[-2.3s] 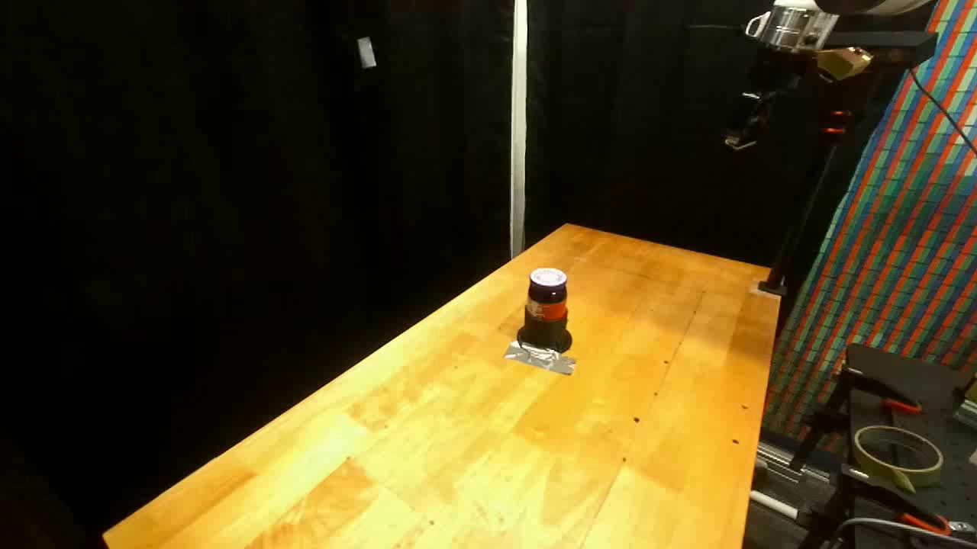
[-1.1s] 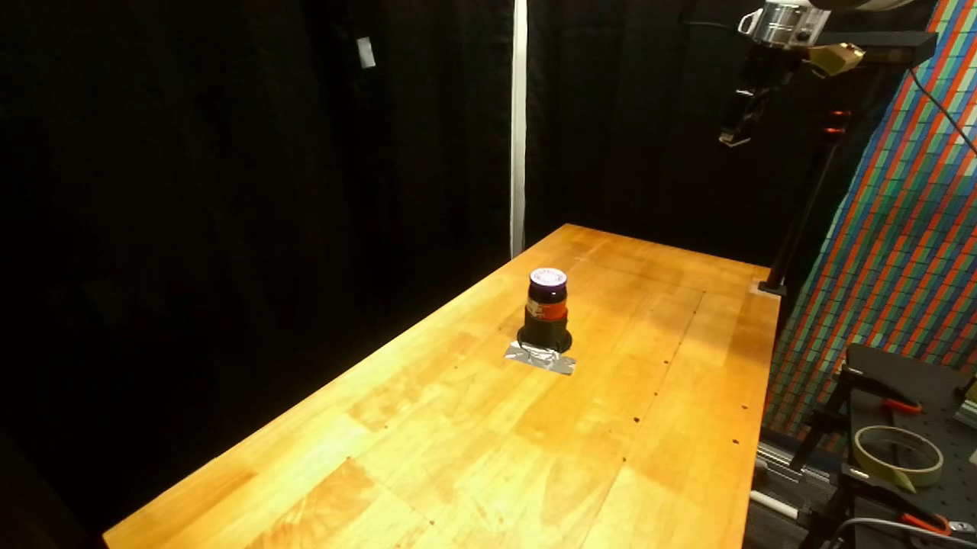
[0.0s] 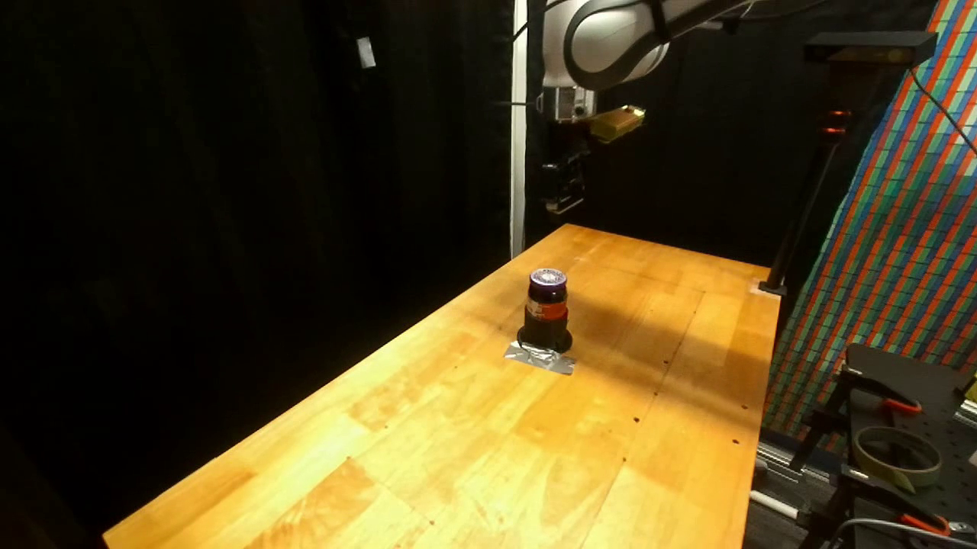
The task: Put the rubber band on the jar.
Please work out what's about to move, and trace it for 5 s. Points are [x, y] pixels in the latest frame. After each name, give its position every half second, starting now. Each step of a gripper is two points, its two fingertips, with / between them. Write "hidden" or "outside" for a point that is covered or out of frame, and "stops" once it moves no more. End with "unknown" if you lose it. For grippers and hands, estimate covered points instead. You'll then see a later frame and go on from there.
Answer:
rubber band: [565, 206] [539, 244] [536, 267] [535, 274] [535, 278] [536, 274] [537, 271] [540, 278] [548, 281] [555, 281] [560, 282]
gripper: [578, 204]/[558, 219] [554, 241]/[532, 261] [552, 270]/[528, 288] [554, 282]/[531, 301] [543, 270]/[518, 286] [537, 261]/[511, 277] [551, 262]/[526, 279] [557, 277]/[533, 295] [565, 278]/[542, 296] [573, 281]/[550, 298] [577, 283]/[553, 298]

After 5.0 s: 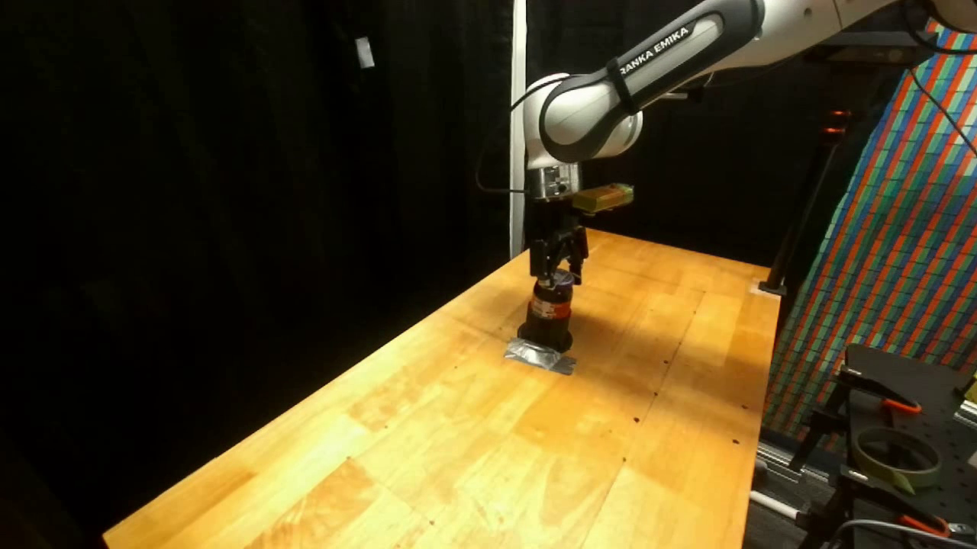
rubber band: [560, 282] [559, 287] [556, 294] [556, 295] [556, 296] [556, 296] [555, 296] [548, 299] stops
gripper: [577, 283]/[553, 298] [572, 285]/[550, 300] [568, 284]/[550, 304] [565, 280]/[548, 303] [572, 279]/[555, 303] [579, 282]/[563, 306] [578, 290]/[568, 304] [572, 282]/[571, 283] [566, 277]/[565, 278] [563, 266]/[561, 268] [554, 243]/[553, 244]

